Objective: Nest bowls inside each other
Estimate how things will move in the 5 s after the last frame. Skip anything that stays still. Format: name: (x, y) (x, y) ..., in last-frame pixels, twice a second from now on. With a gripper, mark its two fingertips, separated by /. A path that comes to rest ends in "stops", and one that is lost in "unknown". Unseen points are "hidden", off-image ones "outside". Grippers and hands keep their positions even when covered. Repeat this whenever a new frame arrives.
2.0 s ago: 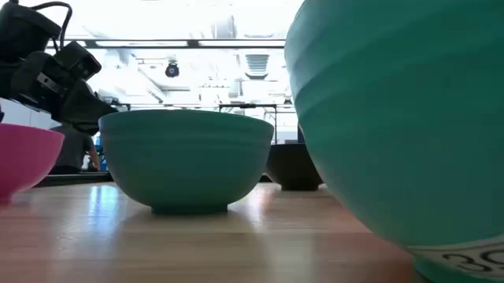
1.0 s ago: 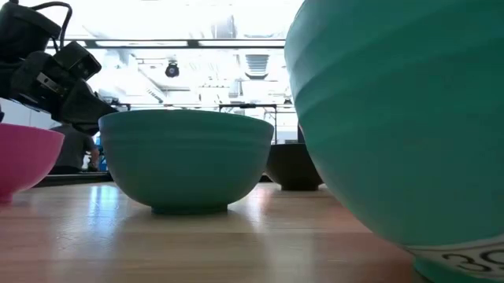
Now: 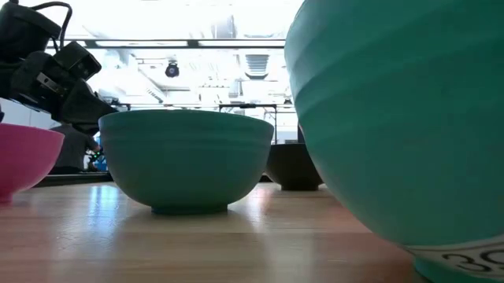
robot's left gripper: (123, 130)/(123, 130) (123, 130)/(123, 130) (123, 130)/(123, 130) (123, 130)/(123, 130) (123, 130)/(123, 130) (123, 130)/(123, 130) (123, 130)/(123, 130) (141, 39)/(141, 39) outside outside (188, 22)/(188, 22)
robot's right gripper: (386, 96)/(385, 97) (386, 96)/(385, 97) (386, 96)/(385, 97) (383, 68)/(382, 70) outside outside outside outside outside (347, 31)/(347, 32) (385, 67)/(385, 68)

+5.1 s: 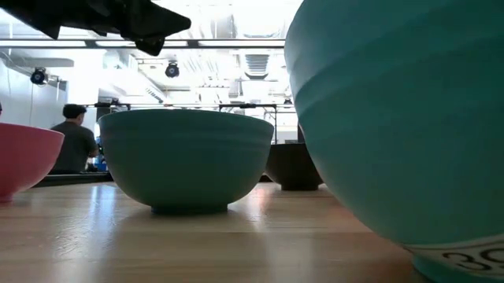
robot's left gripper: (189, 22)/(189, 22) (173, 24)/(173, 24) outside outside outside outside outside outside outside outside outside
robot's right gripper: (391, 68)/(391, 69) (426, 89)/(424, 92) (440, 113)/(437, 117) (448, 137)/(448, 139) (450, 148)/(450, 148) (462, 163)/(462, 162) (461, 161)/(461, 161) (441, 94)/(441, 94) (398, 37)/(398, 37) (351, 18)/(350, 19) (382, 14)/(382, 14)

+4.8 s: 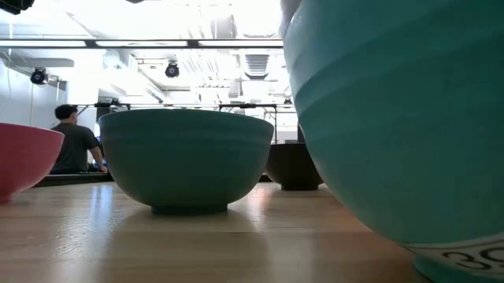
robot's right gripper: (367, 3)/(366, 3) (393, 48)/(393, 49) (393, 78)/(392, 79) (385, 104)/(384, 105) (392, 129)/(392, 129) (396, 141)/(395, 141) (397, 141)/(396, 141) (390, 117)/(385, 119) (389, 116)/(388, 116) (393, 117)/(392, 118) (351, 35)/(350, 36)

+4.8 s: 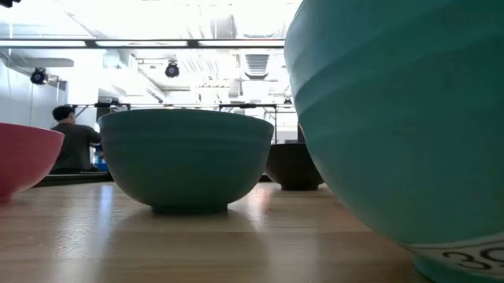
robot's left gripper: outside outside outside (209, 56)/(209, 56) (177, 107)/(177, 107) (168, 136)/(166, 136) (162, 141)/(158, 137) (157, 152)/(154, 151) (144, 150)/(144, 150) (160, 92)/(160, 92) outside
robot's right gripper: (370, 77)/(370, 77) outside (342, 28)/(341, 28) outside outside (351, 11)/(351, 11) (336, 45)/(337, 46) (337, 45)/(337, 45) (337, 43)/(337, 43) (336, 46)/(336, 46) (337, 59)/(337, 60)

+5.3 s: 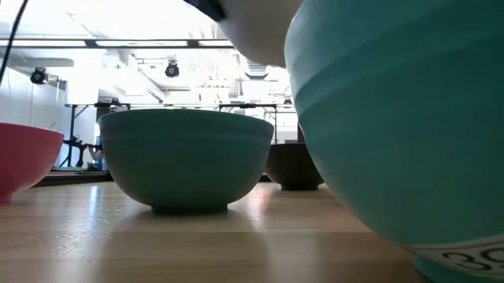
white bowl: (274, 27) (324, 39) hidden hidden (348, 151) (346, 151) hidden hidden hidden hidden hidden
robot's left gripper: (223, 21)/(223, 21) (273, 39)/(273, 39) (315, 49)/(315, 49) (322, 98)/(322, 98) (299, 118)/(299, 118) (290, 120)/(290, 120) (304, 115)/(296, 117) (265, 80)/(254, 81) (167, 106)/(163, 107) (205, 63)/(205, 64) (231, 61)/(231, 60)
robot's right gripper: (341, 72)/(341, 72) (351, 95)/(352, 95) (366, 112)/(366, 113) (367, 114)/(367, 114) (367, 113)/(367, 113) (367, 113)/(367, 113) (367, 113)/(367, 113) (366, 113)/(366, 113) (347, 87)/(346, 87) (345, 66)/(345, 67) (310, 56)/(310, 57)

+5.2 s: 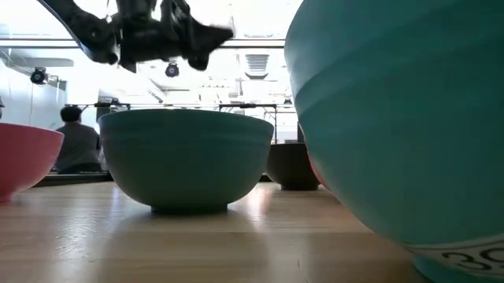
black bowl: (299, 166) (299, 166) (299, 166) (299, 166) (299, 166) (300, 166) (301, 166) (308, 165) (312, 144) hidden hidden
robot's left gripper: (230, 32)/(229, 30) outside (213, 12)/(212, 8) (216, 12)/(216, 8) outside outside outside outside outside outside outside
robot's right gripper: (299, 49)/(300, 50) (294, 20)/(294, 21) (328, 67)/(329, 67) (332, 96)/(340, 104) (321, 124)/(330, 128) (322, 145)/(330, 145) (330, 155)/(337, 155) (328, 159)/(329, 159) (324, 136)/(324, 136) (330, 66)/(330, 66) outside

